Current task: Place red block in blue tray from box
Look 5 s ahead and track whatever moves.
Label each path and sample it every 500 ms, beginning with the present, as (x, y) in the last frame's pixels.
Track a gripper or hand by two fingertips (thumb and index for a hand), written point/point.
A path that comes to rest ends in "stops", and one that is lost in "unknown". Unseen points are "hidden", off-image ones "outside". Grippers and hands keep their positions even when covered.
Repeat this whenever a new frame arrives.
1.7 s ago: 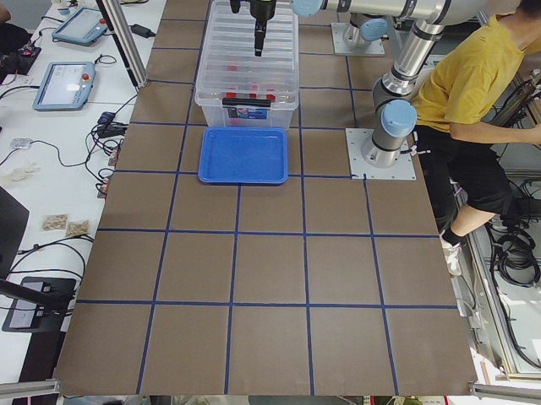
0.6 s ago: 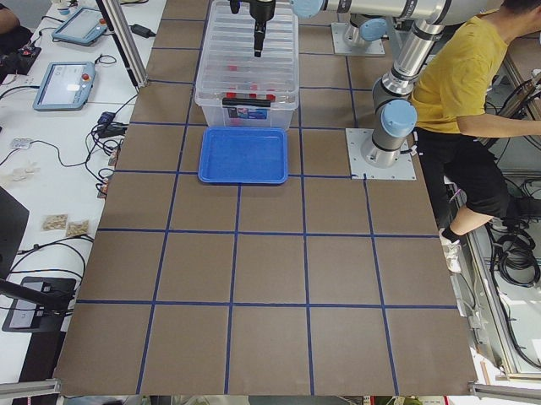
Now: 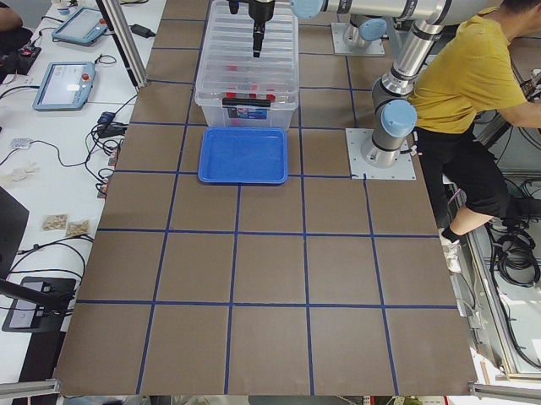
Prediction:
robot's left gripper: (256, 57)/(258, 40) (257, 58)/(259, 40) (257, 57)/(259, 39) (257, 57)/(259, 40) (258, 57)/(259, 39) (255, 57)/(257, 39) (255, 57)/(257, 39) (255, 58)/(257, 41) (256, 59)/(259, 42) (255, 61)/(264, 45) (252, 63)/(270, 53)
robot's right gripper: outside outside outside outside outside (250, 6)/outside (250, 8)/outside (250, 7)/outside (251, 4)/outside stops

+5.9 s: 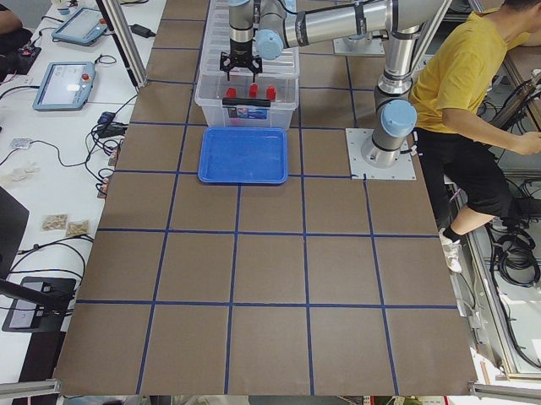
robot's left gripper: (230, 81)/(253, 82) (226, 88)/(248, 90) (225, 94)/(247, 95) (222, 99)/(244, 100) (220, 104)/(241, 105) (221, 107)/(242, 108) (222, 111)/(243, 112) (223, 113)/(243, 114) (227, 117)/(247, 118) (229, 118)/(245, 119) (232, 117)/(238, 117)

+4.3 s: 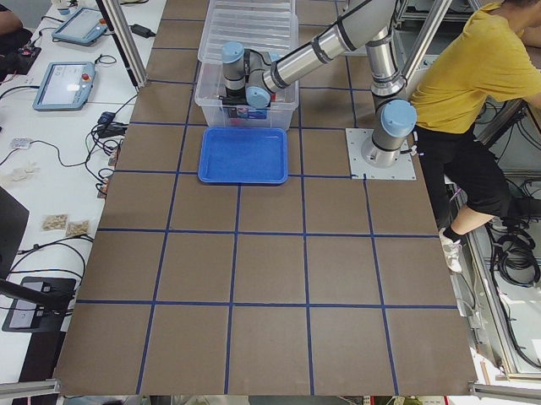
red block: (235, 120) (235, 116) (234, 112) (236, 101) (239, 88) (242, 82) (242, 102) (242, 122) (241, 138) (241, 148) (240, 156)
human hand on the left: outside outside outside outside outside outside outside (511, 120)/(505, 132) (507, 116)/(502, 129) (500, 108)/(495, 121) (490, 109)/(486, 122)
robot's left gripper: (228, 118)/(246, 119) (232, 118)/(238, 118) (230, 113)/(236, 114) (231, 102)/(237, 102) (231, 85)/(238, 85) (237, 78)/(243, 76) (239, 87)/(243, 84) (238, 125)/(241, 119) (236, 148)/(237, 143) (239, 158)/(240, 152) (235, 159)/(237, 144)

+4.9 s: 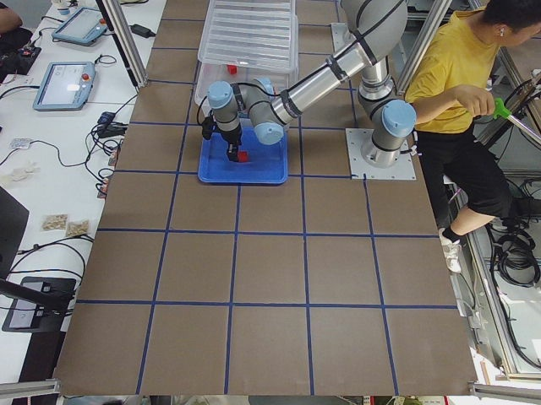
clear plastic box lid: (250, 22) (250, 22) (250, 22) (250, 23) (250, 23) (247, 30) (244, 39) (244, 45) (245, 47) stops
human hand on the left: (494, 101)/(489, 114) (476, 146)/(470, 160) (472, 157)/(466, 170) (470, 164)/(464, 175) (468, 171)/(463, 180) (460, 164)/(454, 173) (451, 154)/(445, 163) (451, 146)/(442, 157) (447, 148)/(438, 158) stops
human hand on the right: outside (490, 58)/(488, 69) (482, 88)/(479, 98) (472, 123)/(469, 132) (462, 157)/(459, 165) (450, 181)/(448, 190) (439, 201)/(438, 211) (434, 206)/(434, 217) stops
robot's left gripper: (237, 161)/(239, 147) (235, 139)/(238, 120) (248, 90)/(249, 72) (259, 63)/(259, 46) (262, 59)/(263, 42) stops
robot's right gripper: outside outside outside outside outside outside (263, 3)/outside (261, 8)/outside (262, 11)/(260, 3) (258, 8)/outside outside

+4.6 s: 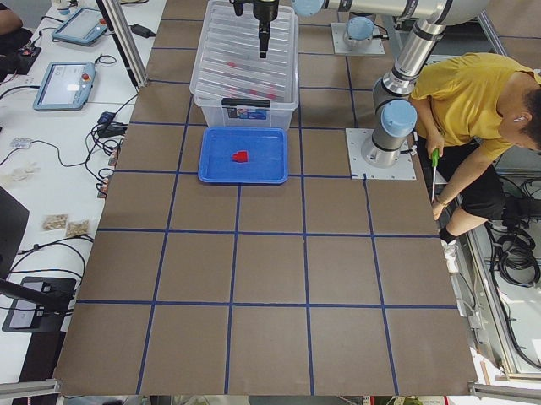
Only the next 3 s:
robot's right gripper: (255, 3)/outside outside outside outside outside stops

